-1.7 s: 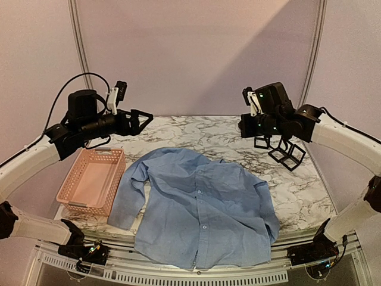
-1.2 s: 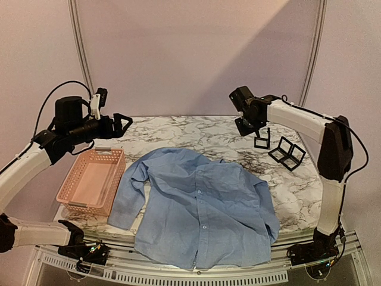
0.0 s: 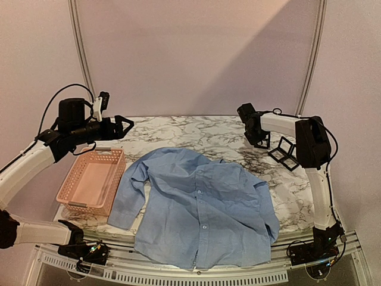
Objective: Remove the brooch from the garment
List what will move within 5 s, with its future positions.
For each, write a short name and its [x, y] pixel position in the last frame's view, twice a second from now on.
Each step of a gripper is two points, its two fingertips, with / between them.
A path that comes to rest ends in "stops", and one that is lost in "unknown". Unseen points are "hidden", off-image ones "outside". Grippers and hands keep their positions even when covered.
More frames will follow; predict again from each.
robot's left gripper: [116, 126]/[133, 124] [117, 126]/[133, 123] [117, 126]/[133, 123] [117, 127]/[133, 124] [117, 127]/[133, 124] [126, 130]/[142, 130] [155, 153]/[170, 157] [162, 160]/[176, 165] [162, 160]/[176, 165] [163, 161]/[177, 165] [185, 166]/[199, 171]
robot's right gripper: [261, 136]/[262, 136] [263, 137]/[263, 137] [263, 138]/[264, 137] [259, 141]/[262, 139] [253, 133]/[260, 130] [239, 119]/[248, 117] [234, 152]/[243, 152] [231, 157]/[240, 157] [228, 164]/[233, 163] [225, 176]/[225, 176] [225, 206]/[225, 206]

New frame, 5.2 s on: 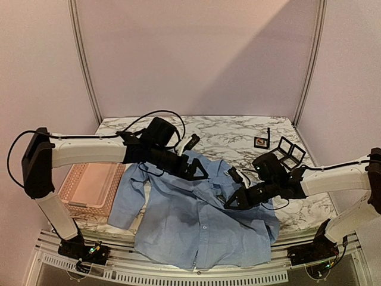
round white-backed brooch: [221, 199] [222, 197] [223, 197] hidden hidden hidden [215, 177] [214, 178] [214, 180] stops
robot's left gripper: [192, 173]/[207, 177] [193, 178]/[210, 183] [198, 186]/[204, 187] [200, 188]/[201, 188] [201, 188]/[201, 188] [192, 175]/[204, 180] [196, 170]/[206, 178] [200, 178]/[207, 182] [205, 180]/[208, 182] [207, 181]/[209, 182] [208, 184]/[210, 184]
robot's right gripper: [225, 207]/[225, 207] [223, 182]/[230, 180] [218, 196]/[222, 193] [219, 200]/[223, 197] [223, 197]/[224, 196] [224, 188]/[225, 187] [219, 180]/[220, 180] [218, 179]/[218, 178] [217, 182]/[218, 181] stops

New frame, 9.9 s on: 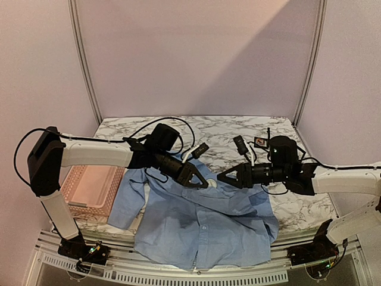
robot's left gripper: [206, 185]/[207, 185] [207, 185]/[207, 185] [207, 185]/[207, 185] [206, 185]/[207, 185] [206, 185]/[207, 186] [203, 184]/[208, 186] [200, 181]/[204, 185] [199, 184]/[204, 188] [204, 189]/[204, 189] stops
robot's right gripper: [218, 177]/[221, 176] [215, 187]/[217, 186] [214, 186]/[215, 186] [214, 186]/[215, 186] [213, 185]/[214, 185] [213, 185]/[213, 185] [214, 182]/[214, 182] [214, 181]/[214, 181] [215, 182]/[215, 182] [216, 183]/[216, 183] [219, 184]/[219, 184]

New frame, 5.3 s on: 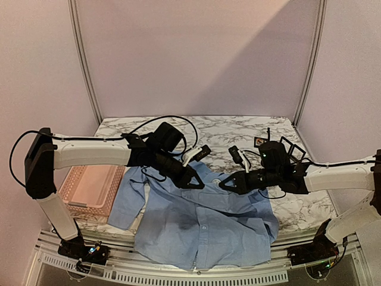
round white-backed brooch: [217, 183] [224, 181] [218, 163] [195, 153] [188, 162] [186, 160] [185, 158] [184, 154] [184, 151] [184, 153] [185, 155]
robot's left gripper: [203, 187]/[203, 187] [203, 187]/[203, 187] [190, 163]/[200, 173] [175, 150]/[181, 157] [177, 155]/[180, 158] [180, 161]/[181, 162] [181, 163]/[181, 163] [176, 152]/[176, 152] [177, 151]/[177, 151] [178, 153]/[178, 154] [179, 157]/[179, 157]
robot's right gripper: [220, 185]/[221, 185] [227, 181]/[228, 181] [224, 164]/[224, 164] [200, 155]/[200, 154] [193, 163]/[193, 163] [191, 163]/[191, 163] [191, 165]/[191, 164] [187, 166]/[190, 158] [186, 164]/[190, 156] [185, 163]/[187, 157] [184, 162]/[186, 158]

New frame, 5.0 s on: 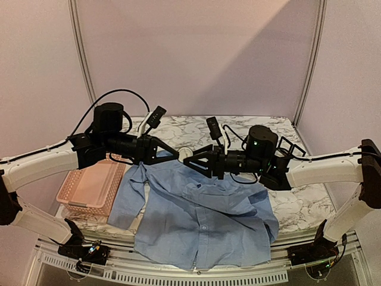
round white-backed brooch: [185, 155] [185, 159] [185, 160] [185, 160] [185, 160] [185, 160] [185, 160] [186, 162] stops
robot's left gripper: [179, 156]/[179, 156] [179, 160]/[179, 160] [179, 160]/[179, 161] [179, 161]/[179, 161] [178, 161]/[178, 162] [178, 161]/[178, 161] [179, 160]/[179, 161] [180, 164]/[181, 164] stops
robot's right gripper: [184, 162]/[186, 158] [183, 162]/[184, 160] [183, 163]/[183, 162] [183, 163]/[183, 162] [182, 163]/[182, 162] [183, 162]/[183, 162] [184, 160]/[184, 160] [188, 162]/[188, 160] [192, 164]/[192, 160] [193, 165]/[193, 163] [192, 165]/[192, 164]

